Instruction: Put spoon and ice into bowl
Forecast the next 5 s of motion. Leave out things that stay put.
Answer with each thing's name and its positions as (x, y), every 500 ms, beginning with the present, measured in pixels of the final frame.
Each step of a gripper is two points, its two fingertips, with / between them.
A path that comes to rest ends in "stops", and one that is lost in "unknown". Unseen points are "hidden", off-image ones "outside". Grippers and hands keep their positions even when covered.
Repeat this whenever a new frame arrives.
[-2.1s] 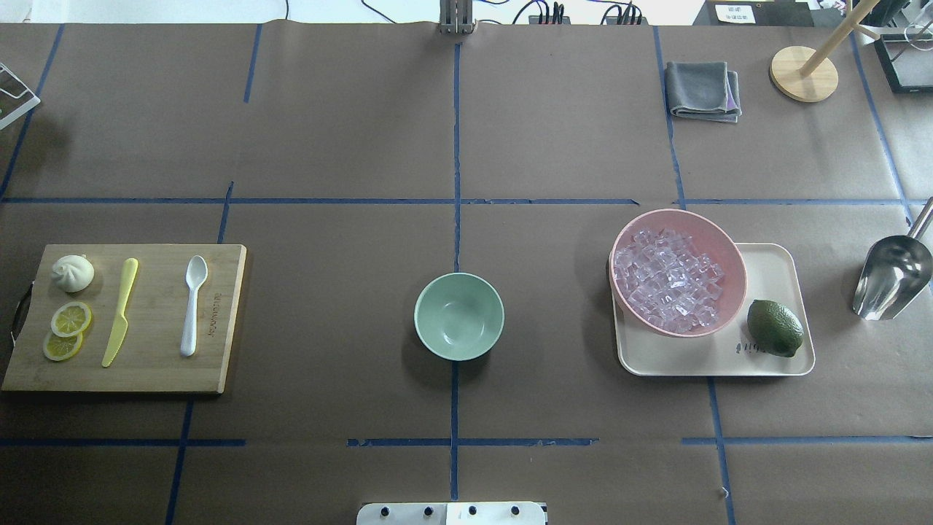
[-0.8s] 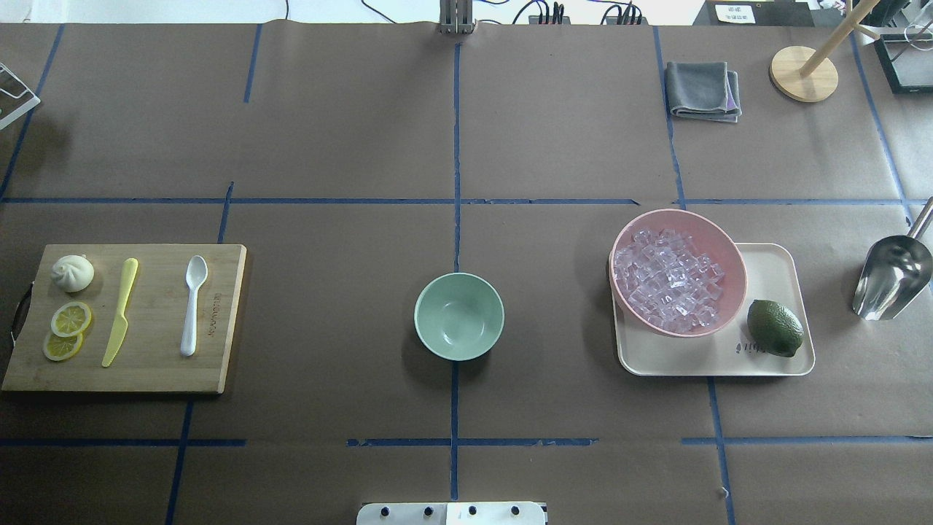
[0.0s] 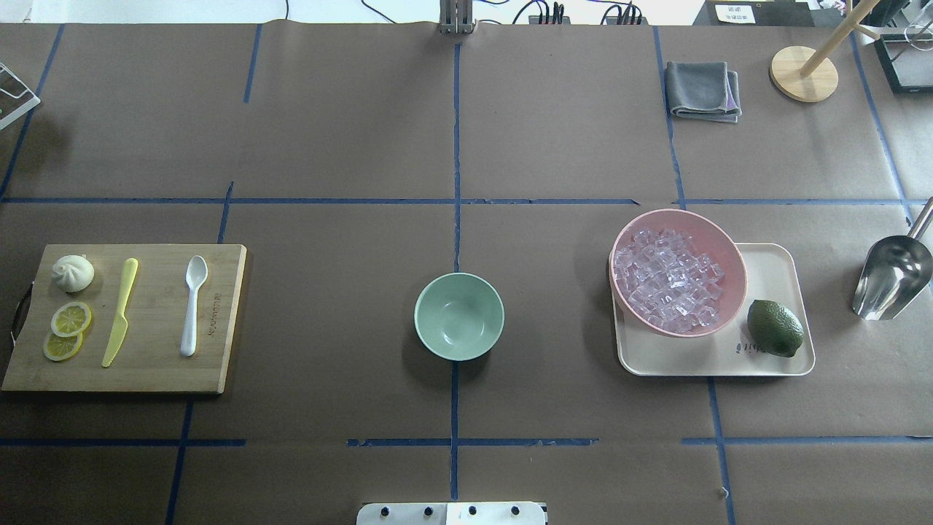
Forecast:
white plastic spoon: (192, 303) (192, 303) (192, 303) (192, 303) (192, 303) (192, 303) (192, 303) (192, 303) (192, 302) (203, 298) (252, 291)
robot's left gripper: outside outside outside/(42, 232) (107, 267)/(163, 257) (149, 288)/(204, 279) (168, 303)/(217, 295) (180, 305)/(215, 299) (181, 306)/(209, 302) (191, 304)/(200, 303) (193, 303)/(202, 301) (243, 286)/(253, 284)
robot's right gripper: outside outside outside outside outside outside outside outside outside outside (928, 159)/outside

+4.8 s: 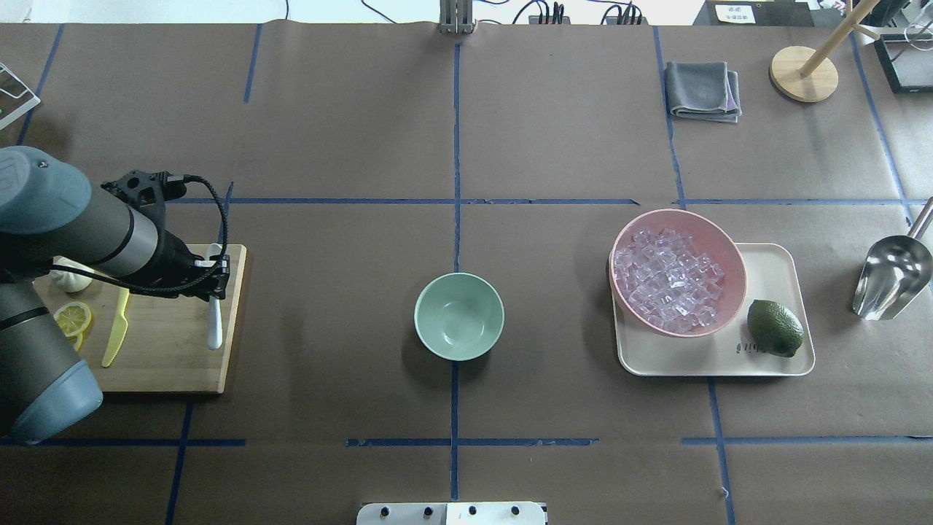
white plastic spoon: (214, 295) (311, 291) (432, 317) (458, 331) stops
robot's left gripper: (213, 296)/(222, 294) (310, 292)/(320, 289) (423, 313)/(432, 309) (451, 321)/(460, 316) (454, 333)/(464, 328) (428, 326)/(475, 303) (349, 296)/(409, 274) (221, 282)/(290, 273) (104, 267)/(178, 264) (66, 262)/(140, 261) (64, 261)/(139, 261)
robot's right gripper: outside (863, 164)/(922, 177) (798, 171)/(859, 185) (752, 175)/(813, 191) (734, 180)/(795, 195) (713, 195)/(774, 208) (677, 215)/(739, 225) (658, 240)/(717, 244) (650, 265)/(705, 266) (647, 279)/(694, 278) (650, 281)/(695, 279)

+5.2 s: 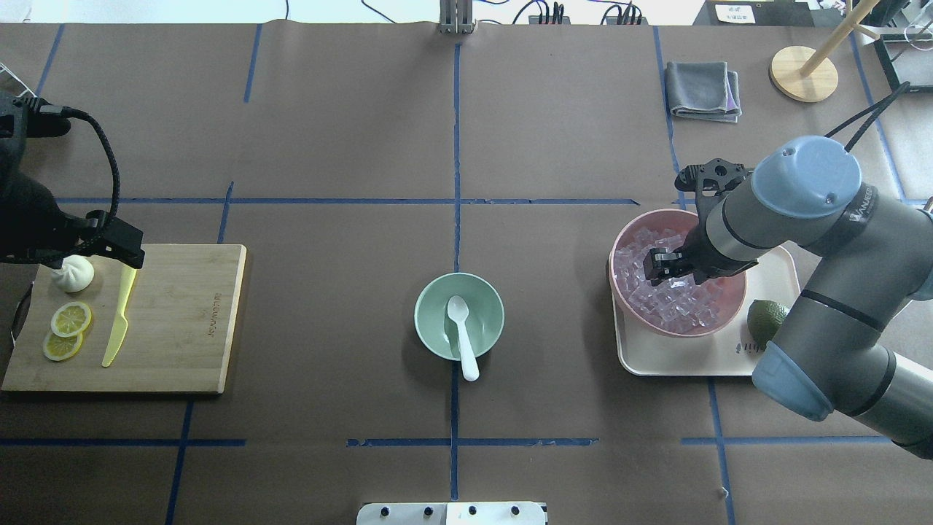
clear ice cube: (676, 279) (679, 272) (677, 264) (583, 273) (483, 305) hidden (450, 324) (454, 329) stops
robot's left gripper: (64, 261)/(139, 261) (63, 260)/(138, 259) (58, 258)/(132, 258) outside/(63, 264) outside outside outside outside outside outside outside
robot's right gripper: (653, 281)/(694, 279) (669, 273)/(684, 272) (659, 258)/(675, 258) (570, 270)/(586, 271) (478, 300)/(494, 301) (447, 300)/(462, 300) (432, 295)/(462, 295) (448, 268)/(511, 270) (593, 204)/(660, 199) (798, 155)/(861, 138) outside

